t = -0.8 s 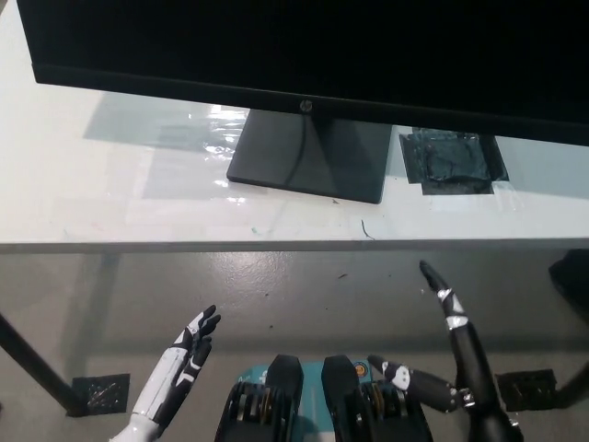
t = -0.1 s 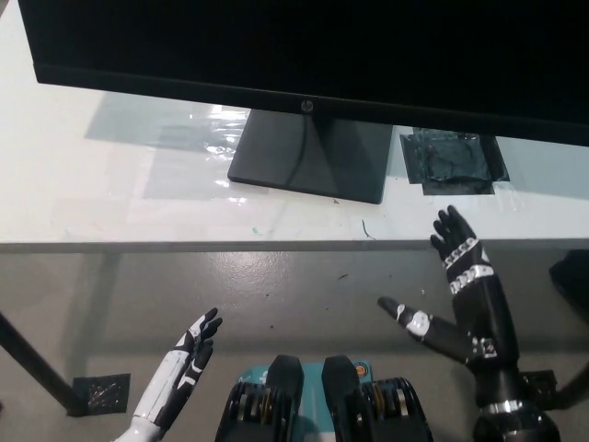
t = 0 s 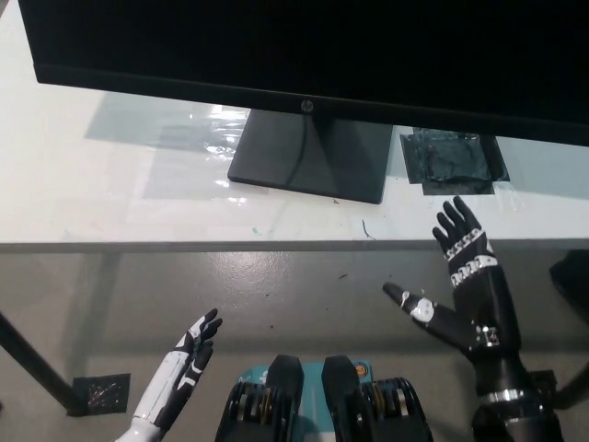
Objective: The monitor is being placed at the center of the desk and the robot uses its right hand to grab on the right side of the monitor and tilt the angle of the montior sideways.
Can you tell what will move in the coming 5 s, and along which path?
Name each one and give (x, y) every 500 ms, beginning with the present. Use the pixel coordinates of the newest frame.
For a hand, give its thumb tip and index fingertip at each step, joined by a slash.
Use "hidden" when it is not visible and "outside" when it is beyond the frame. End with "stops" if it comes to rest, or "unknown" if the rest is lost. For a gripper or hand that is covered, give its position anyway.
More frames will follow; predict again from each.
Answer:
black HP monitor: (311, 66) (311, 66) (311, 66) (311, 66) (311, 66) (311, 65) (306, 63) (305, 56) (305, 55) (310, 56) (313, 57)
left robot hand: (210, 342)/(215, 310) (209, 354)/(215, 320) (211, 356)/(216, 324) (214, 363)/(222, 323) (214, 363)/(222, 322) (215, 359)/(223, 319) (214, 358)/(221, 318) (213, 359)/(220, 318) (213, 359)/(220, 319) (213, 356)/(220, 315) (213, 353)/(220, 312)
right robot hand: (385, 286)/(456, 197) (410, 226)/(477, 171) (435, 159)/(470, 144) (445, 113)/(447, 121) (433, 116)/(435, 121) (433, 115)/(434, 119) (428, 109)/(428, 113) (426, 89)/(428, 97) (416, 58)/(420, 75) (441, 114)/(440, 118) (466, 213)/(465, 178)

